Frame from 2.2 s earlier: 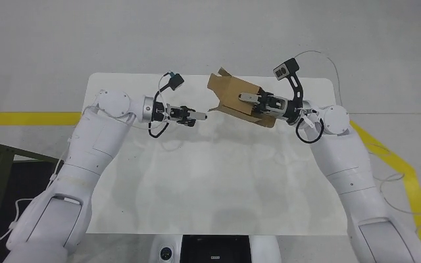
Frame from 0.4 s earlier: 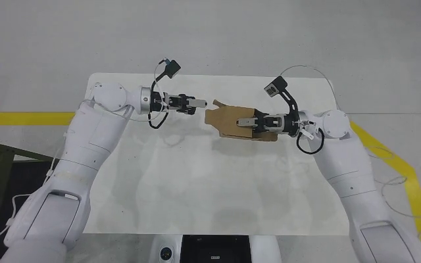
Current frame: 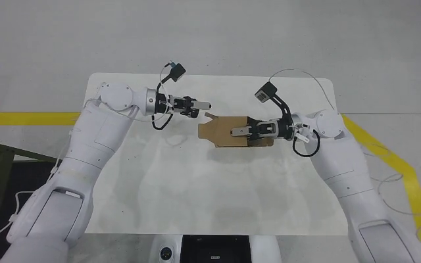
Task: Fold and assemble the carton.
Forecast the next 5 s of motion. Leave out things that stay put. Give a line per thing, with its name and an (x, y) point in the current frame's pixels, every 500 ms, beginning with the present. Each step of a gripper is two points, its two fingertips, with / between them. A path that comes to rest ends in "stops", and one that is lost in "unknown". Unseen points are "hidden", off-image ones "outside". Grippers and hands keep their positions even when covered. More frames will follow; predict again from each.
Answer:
brown cardboard carton: (235, 131) (234, 125) (236, 118) (242, 115) (242, 117) (238, 117) (234, 118) (233, 116) (234, 113) (232, 123) (229, 130)
robot's left gripper: (198, 110)/(209, 106) (203, 116)/(215, 115) (205, 114)/(217, 112) (200, 105)/(209, 102) (200, 107)/(212, 106) (198, 113)/(210, 109) (202, 114)/(213, 112) (206, 116)/(215, 114) (206, 114)/(215, 110) (197, 100)/(209, 108) (184, 104)/(200, 128)
robot's right gripper: (230, 132)/(230, 132) (232, 120)/(232, 120) (232, 118)/(232, 118) (242, 110)/(242, 110) (237, 114)/(237, 115) (230, 120)/(229, 120) (227, 114)/(227, 114) (226, 110)/(226, 110) (227, 108)/(227, 108) (224, 118)/(224, 118) (215, 129)/(215, 129)

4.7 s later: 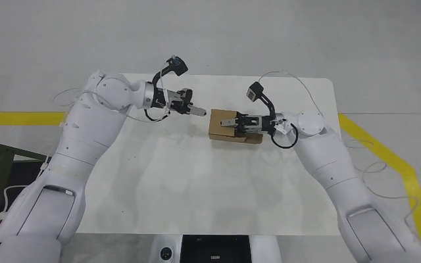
brown cardboard carton: (232, 126) (228, 132) (225, 136) stops
robot's left gripper: (191, 98)/(205, 114) (183, 106)/(197, 132) (182, 107)/(196, 132) (182, 107)/(196, 132) (186, 104)/(198, 138) (196, 113)/(205, 152) (205, 115)/(213, 152) (206, 117)/(215, 153) stops
robot's right gripper: (220, 123)/(220, 123) (213, 131)/(213, 132) (221, 128)/(222, 136) (237, 124)/(236, 129) (243, 122)/(243, 122) (243, 122)/(243, 122) (243, 122)/(243, 122) (243, 122)/(243, 122) (246, 135)/(246, 135) (238, 144)/(238, 144) (228, 139)/(228, 139)

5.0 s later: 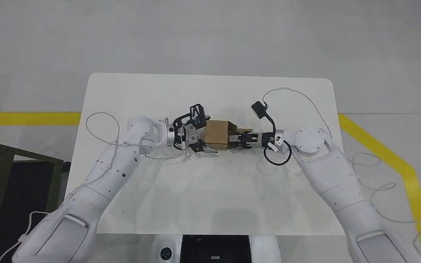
robot's right gripper: (227, 138)/(227, 138) (228, 137)/(229, 137) (239, 131)/(239, 131) (227, 137)/(227, 137) (221, 135)/(221, 135) (229, 128)/(229, 128) (229, 118)/(229, 118) (237, 135)/(237, 135) (226, 136)/(226, 136) (219, 131)/(220, 131) (236, 128)/(236, 128)

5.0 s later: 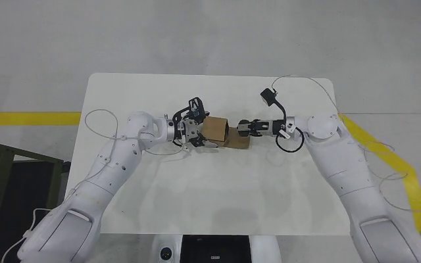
robot's right gripper: (236, 128)/(236, 128) (250, 129)/(254, 133) (244, 134)/(249, 139) (236, 130)/(241, 134) (229, 130)/(232, 134) (228, 132)/(229, 134) (229, 132)/(231, 134) (227, 132)/(229, 134) (223, 132)/(226, 133) (222, 129)/(226, 132) (232, 133)/(232, 134)

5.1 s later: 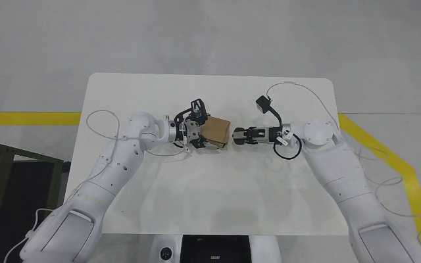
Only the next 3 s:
robot's left gripper: (208, 117)/(217, 150) (208, 117)/(217, 149) (208, 117)/(217, 149) (204, 113)/(213, 145) (174, 88)/(193, 114) (133, 75)/(161, 92) (110, 71)/(142, 86)
robot's right gripper: (232, 135)/(232, 135) (225, 141)/(225, 141) (223, 139)/(223, 139) (233, 133)/(233, 133) (255, 114)/(252, 112) (296, 108)/(301, 86) (310, 105)/(331, 83)

